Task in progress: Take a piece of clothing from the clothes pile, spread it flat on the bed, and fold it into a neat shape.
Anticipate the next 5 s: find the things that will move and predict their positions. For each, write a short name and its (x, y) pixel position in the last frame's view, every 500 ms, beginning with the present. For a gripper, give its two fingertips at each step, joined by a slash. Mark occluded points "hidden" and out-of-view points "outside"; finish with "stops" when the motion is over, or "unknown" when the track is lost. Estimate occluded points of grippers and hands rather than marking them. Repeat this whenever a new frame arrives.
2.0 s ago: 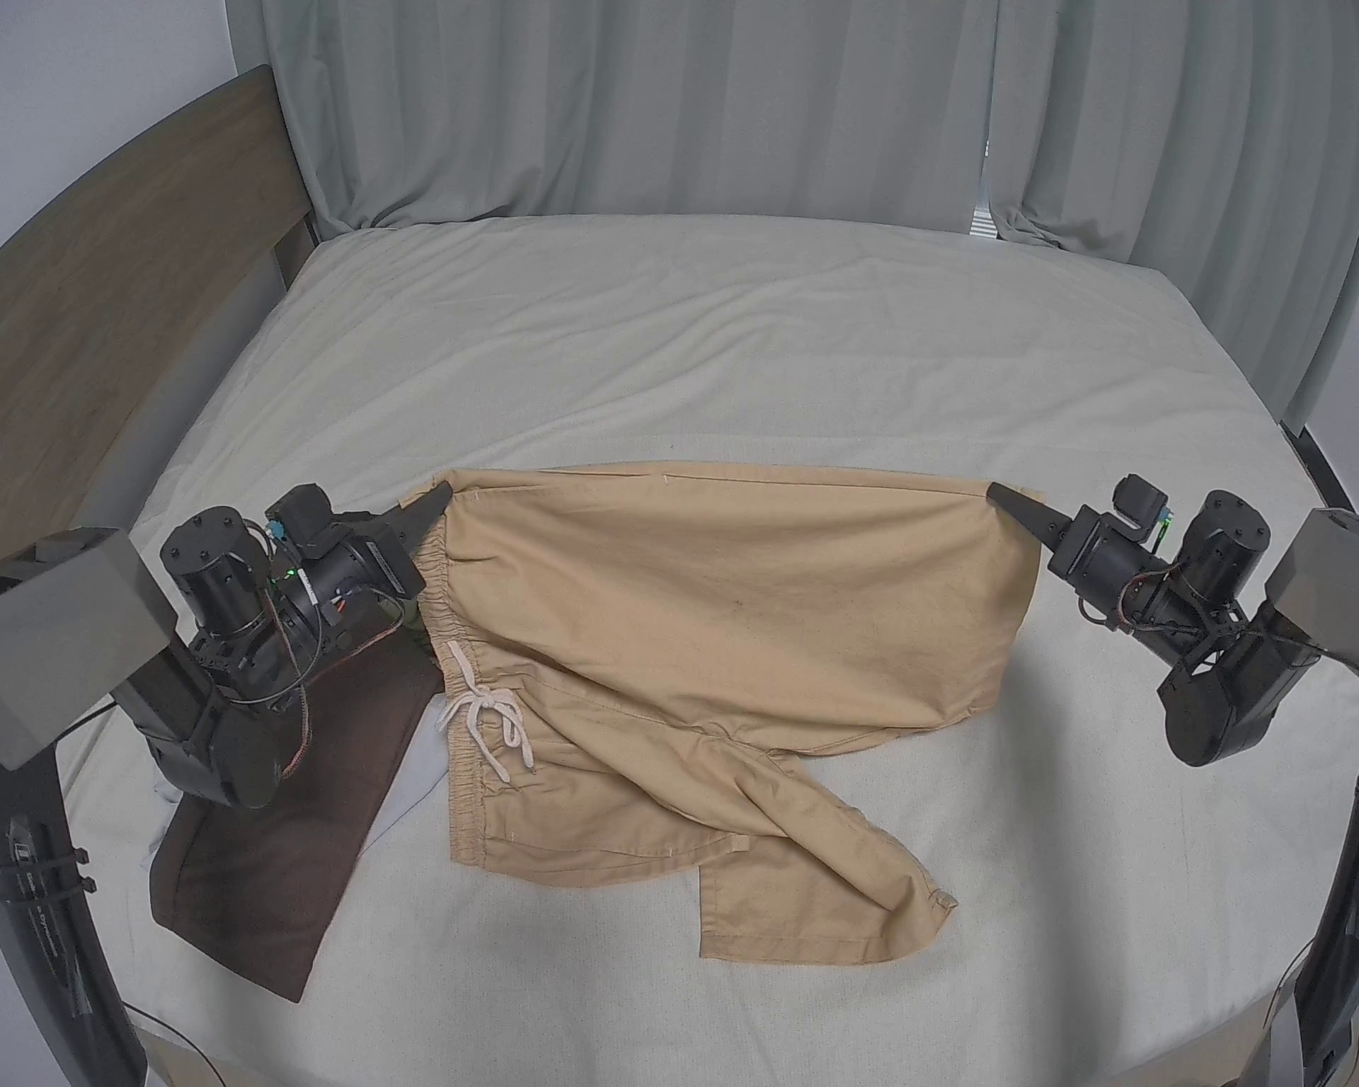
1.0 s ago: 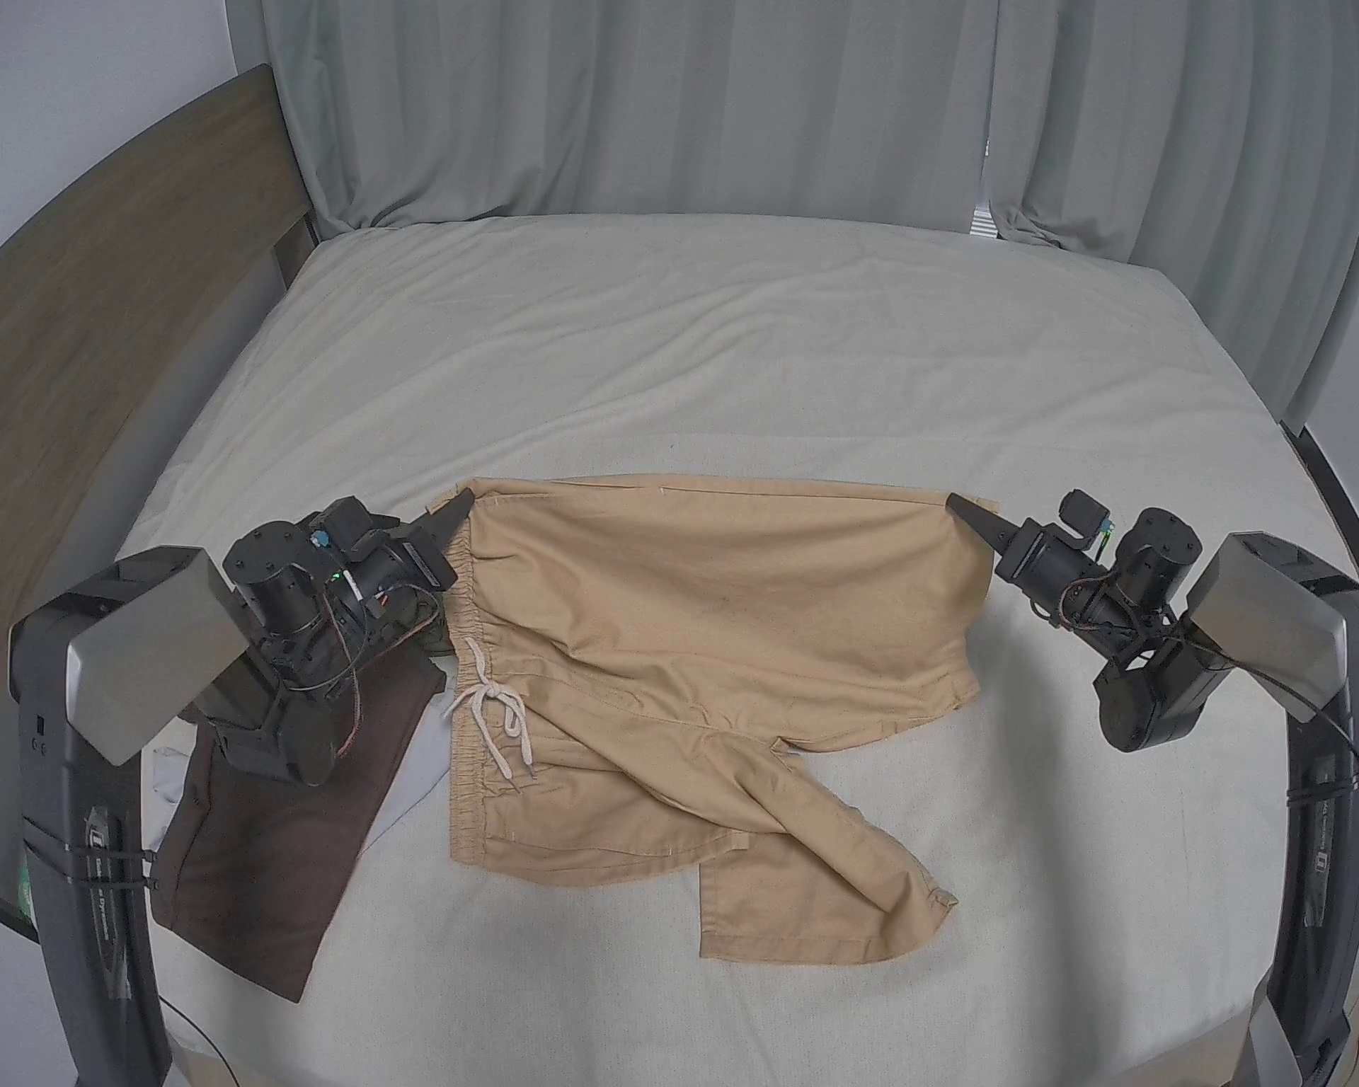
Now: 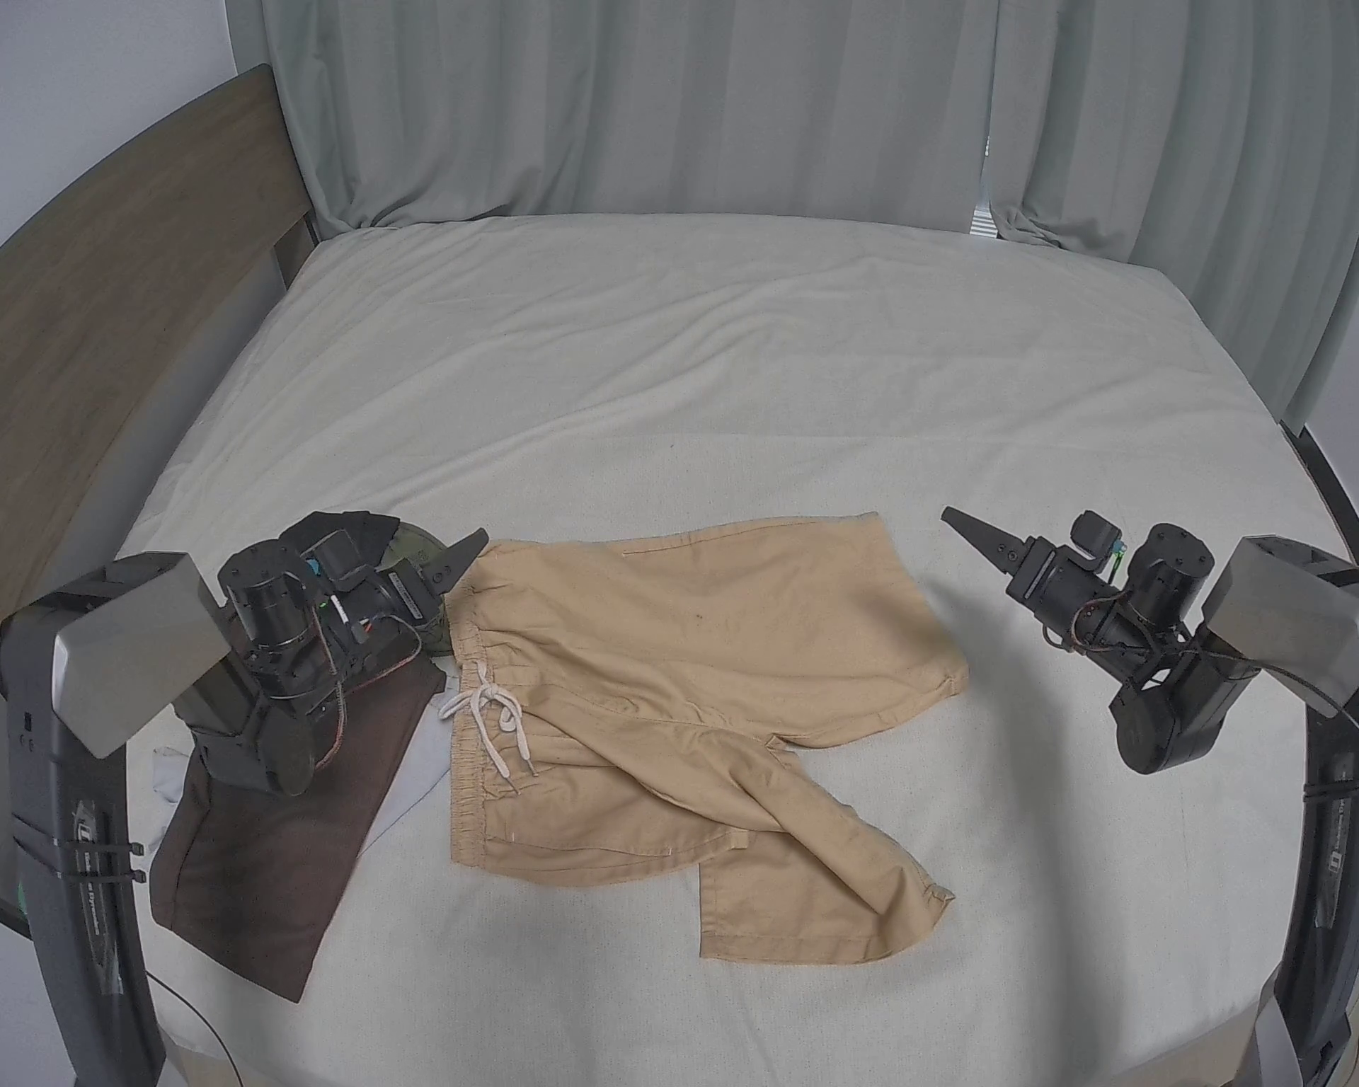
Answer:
robot's left gripper: (423, 553)/(481, 535) (398, 590)/(453, 576) (367, 607)/(418, 600) (367, 652)/(421, 659) (377, 689)/(436, 711) (380, 697)/(438, 719) (382, 703)/(441, 725) stops
robot's right gripper: (950, 510)/(980, 532) (978, 553)/(1008, 578) (988, 599)/(1024, 611) (975, 655)/(1016, 662) (952, 739)/(995, 745) (946, 818)/(992, 825) (922, 893)/(972, 896) (907, 885)/(955, 899) (927, 884)/(929, 885) (955, 804)/(958, 805) (980, 735)/(983, 737)

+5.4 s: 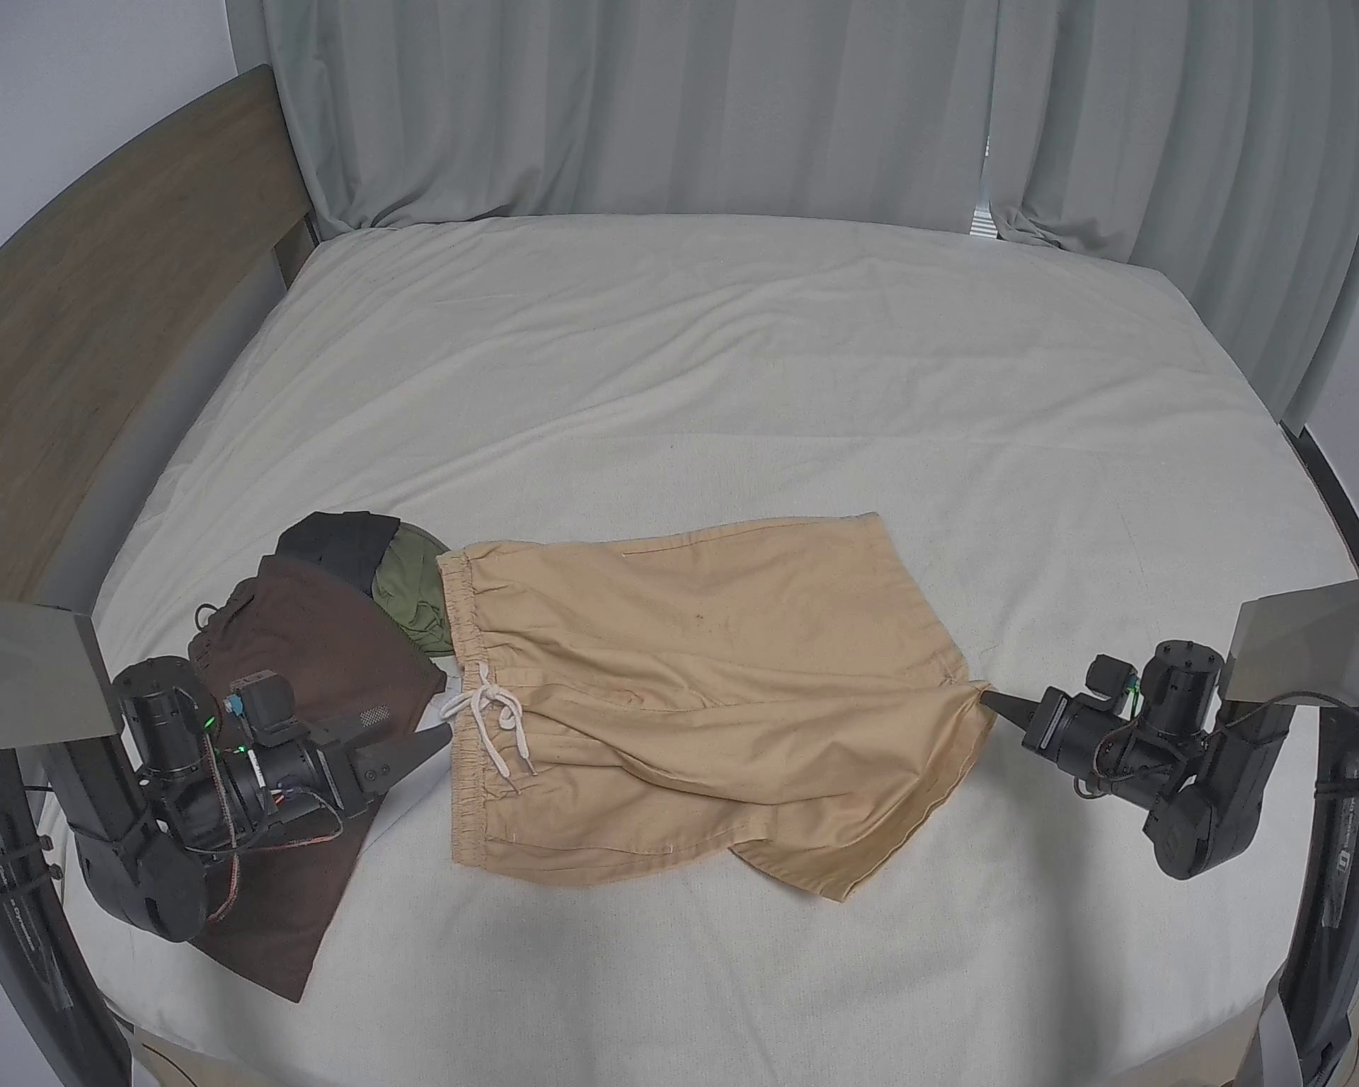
robot's left gripper: (386, 707)/(444, 729) (386, 708)/(445, 730) (388, 712)/(446, 733) (389, 713)/(447, 734) (389, 713)/(447, 735) (390, 714)/(448, 736) (389, 715)/(448, 736) (392, 720)/(450, 741) (410, 757)/(468, 780) (439, 800)/(497, 827) (455, 821)/(513, 845)
robot's right gripper: (989, 692)/(992, 693) (996, 690)/(998, 691) (979, 677)/(1000, 687) (957, 696)/(1006, 714) (918, 822)/(975, 826) (880, 863)/(939, 863) (858, 867)/(918, 870) (889, 876)/(892, 876) stops

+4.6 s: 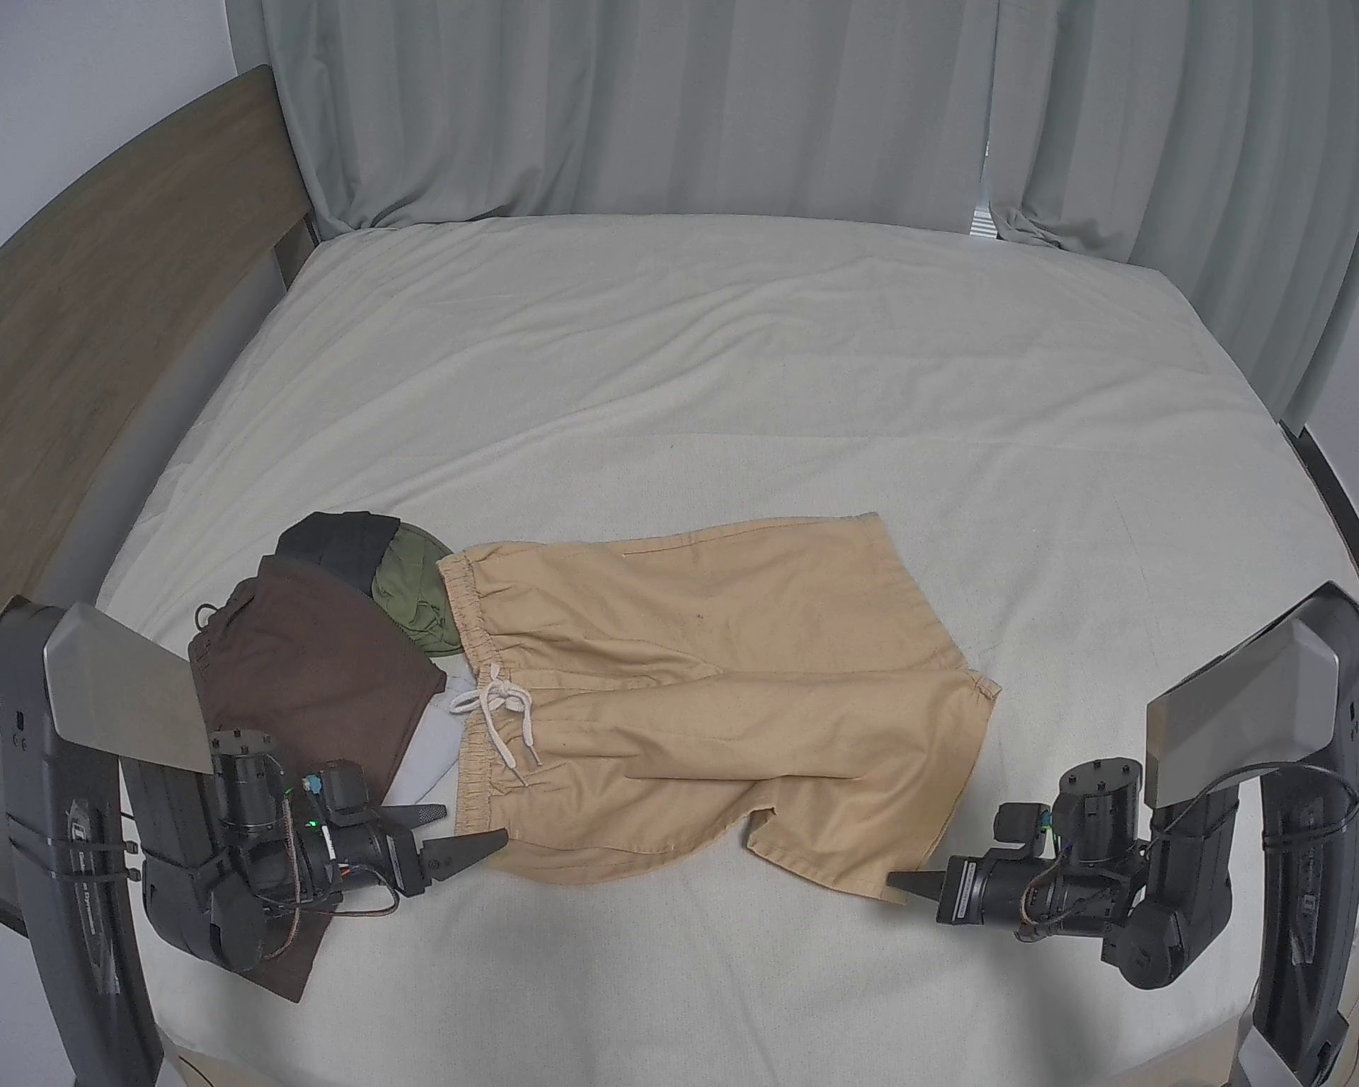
tan drawstring shorts: (711, 699) (711, 699) (711, 699) (714, 708) (715, 721) (714, 737) stops
robot's left gripper: (443, 806)/(501, 832) (456, 824)/(514, 844) (474, 831)/(511, 838) (486, 836)/(491, 837) (457, 824)/(461, 824) (453, 863)/(457, 863) (453, 866)/(461, 868) (432, 855)/(490, 870) (454, 869)/(470, 873) stops
robot's right gripper: (893, 874)/(896, 874) (892, 871)/(895, 871) (893, 870)/(896, 870) (915, 883)/(917, 883) (972, 889)/(975, 889) (983, 914)/(986, 914) (973, 918)/(994, 914) (948, 924)/(1009, 909) (946, 919)/(1007, 905) (933, 923)/(991, 906) (952, 916)/(968, 911)

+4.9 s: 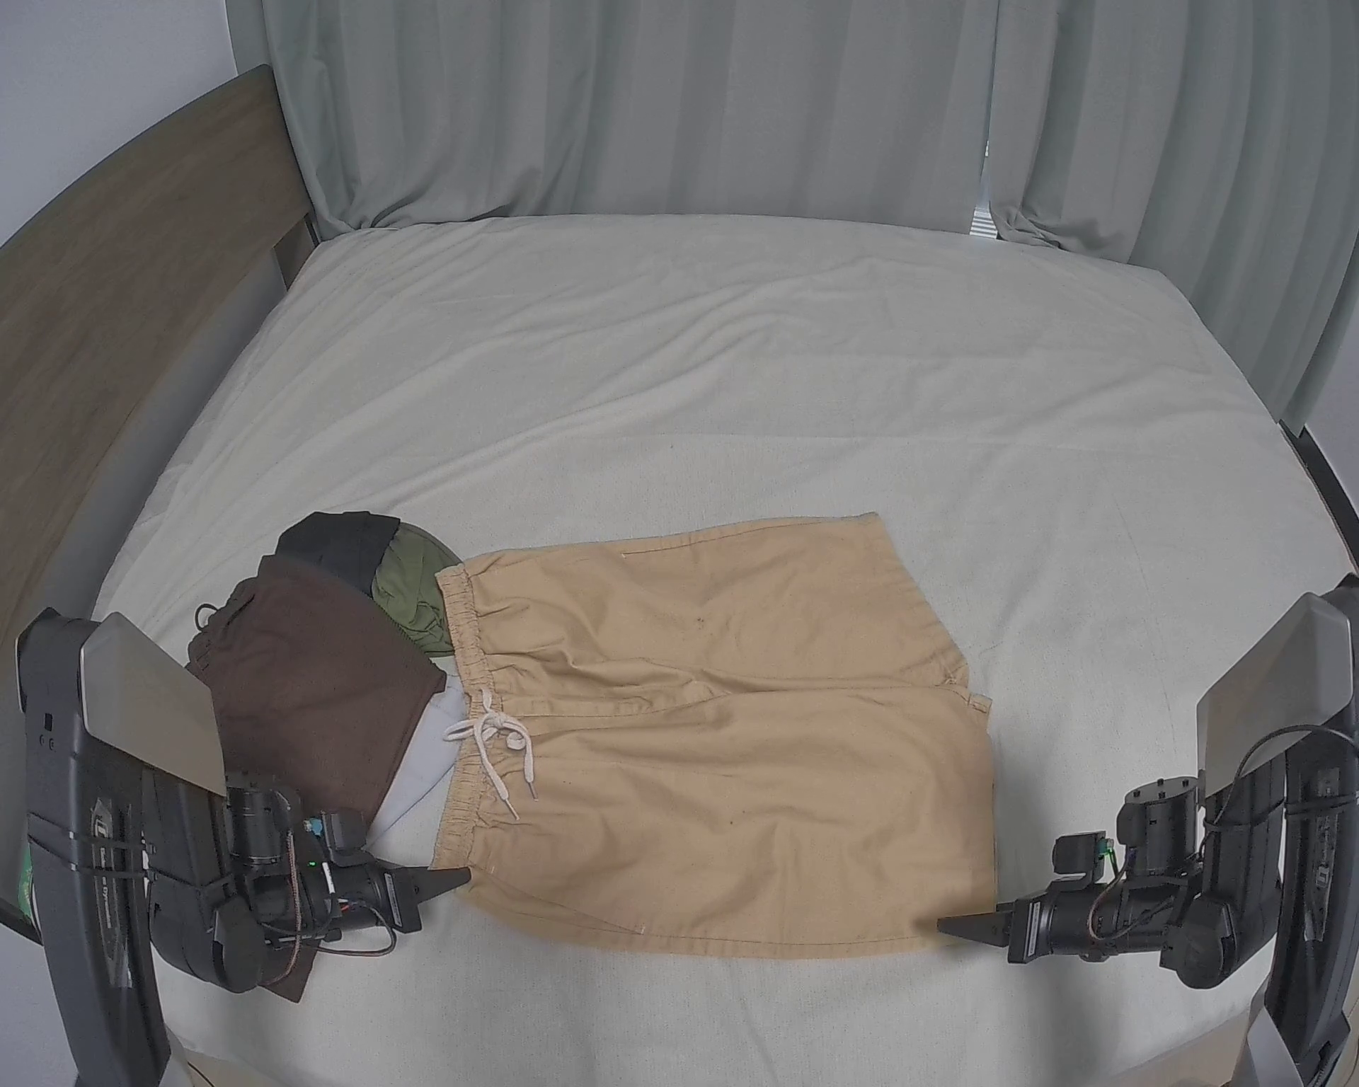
tan drawstring shorts: (713, 743) (713, 744) (711, 751) (711, 759) (710, 746) (706, 726) (707, 704) (710, 683) (715, 669) (716, 660) (719, 650)
robot's left gripper: (462, 871)/(466, 873) (463, 876)/(468, 877) (456, 898)/(461, 900) (452, 919)/(456, 921) (454, 883)/(459, 885) (461, 821)/(464, 822) (456, 776)/(459, 776) (453, 754)/(457, 753) (450, 737)/(453, 736) (450, 728)/(454, 727) (444, 710)/(448, 708)
robot's right gripper: (940, 920)/(979, 908) (959, 924)/(962, 923) (961, 934)/(965, 933) (967, 933)/(970, 932) (975, 874)/(978, 872) (977, 806)/(979, 805) (979, 752)/(981, 751) (992, 704)/(994, 704) (995, 670)/(997, 670) (992, 638)/(994, 638) (991, 578)/(993, 579)

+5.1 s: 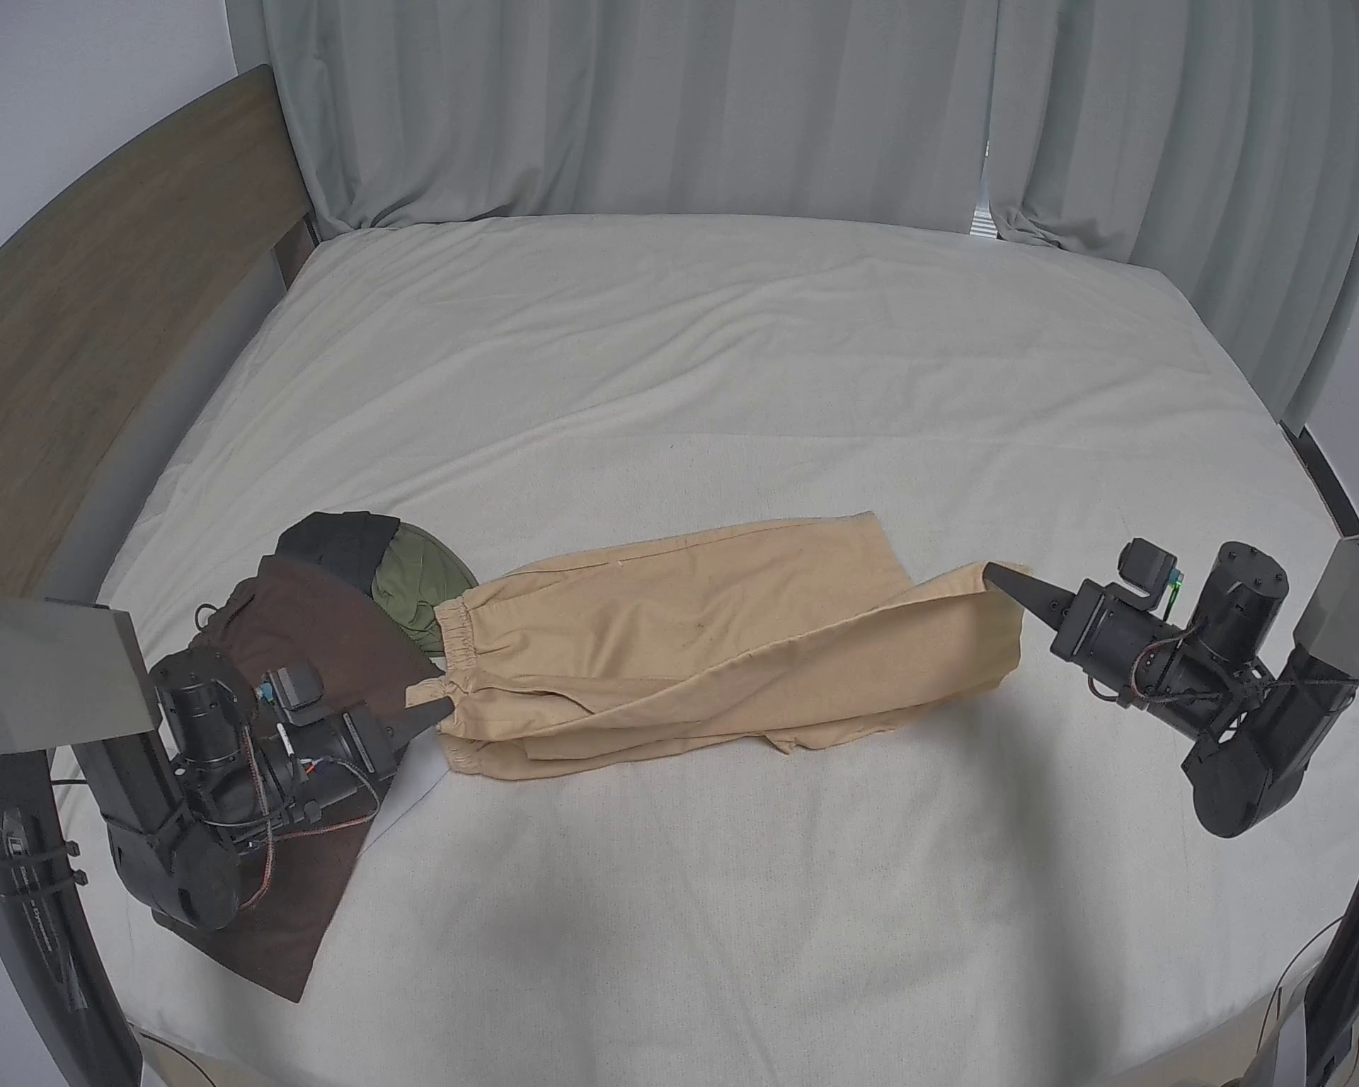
robot's left gripper: (443, 704)/(447, 702) (437, 673)/(441, 671) (431, 667)/(435, 665) (429, 666)/(433, 664) (425, 648)/(428, 645) (431, 633)/(434, 630) (443, 637)/(447, 633) (445, 631)/(449, 627) (422, 635)/(456, 602) (405, 626)/(450, 582) (421, 631)/(472, 593)
robot's right gripper: (992, 566)/(994, 567) (986, 540)/(988, 541) (996, 569)/(998, 570) (1006, 544)/(1008, 545) (969, 525)/(971, 526) (951, 506)/(953, 508) (932, 493)/(934, 494) (922, 496)/(924, 497) (904, 484)/(931, 504) (901, 520)/(938, 547) (892, 562)/(933, 589)

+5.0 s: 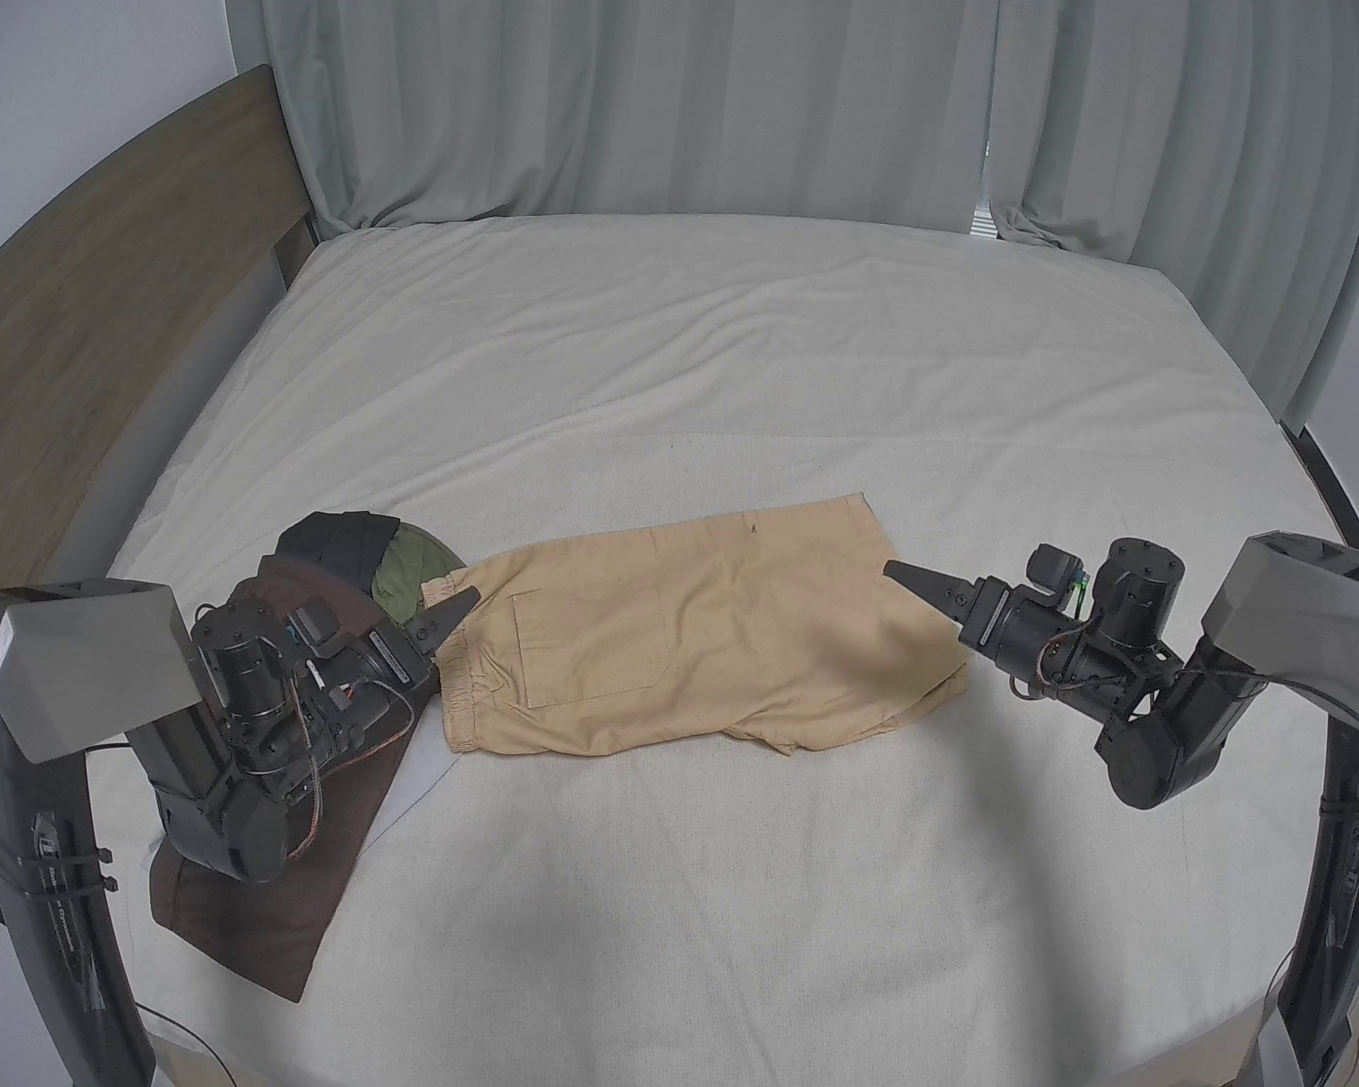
tan drawstring shorts: (699, 633) (699, 633) (699, 633) (699, 633) (699, 633) (699, 633) (699, 633) (699, 633) (703, 639) (716, 664) (733, 694)
robot's left gripper: (421, 631)/(472, 593) (435, 645)/(499, 623) (431, 648)/(502, 641) (427, 648)/(499, 642) (428, 652)/(500, 646) (428, 653)/(500, 647) (429, 656)/(501, 650) (429, 656)/(501, 650) (427, 656)/(498, 649) (417, 653)/(488, 645) (412, 652)/(482, 643)
robot's right gripper: (892, 562)/(933, 589) (872, 623)/(916, 645) (852, 662)/(900, 683) (838, 707)/(888, 726) (824, 730)/(877, 748) (803, 717)/(851, 748) (777, 690)/(819, 728) (788, 711)/(796, 717) (798, 725)/(800, 727) (815, 754)/(817, 756) (837, 808)/(840, 810)

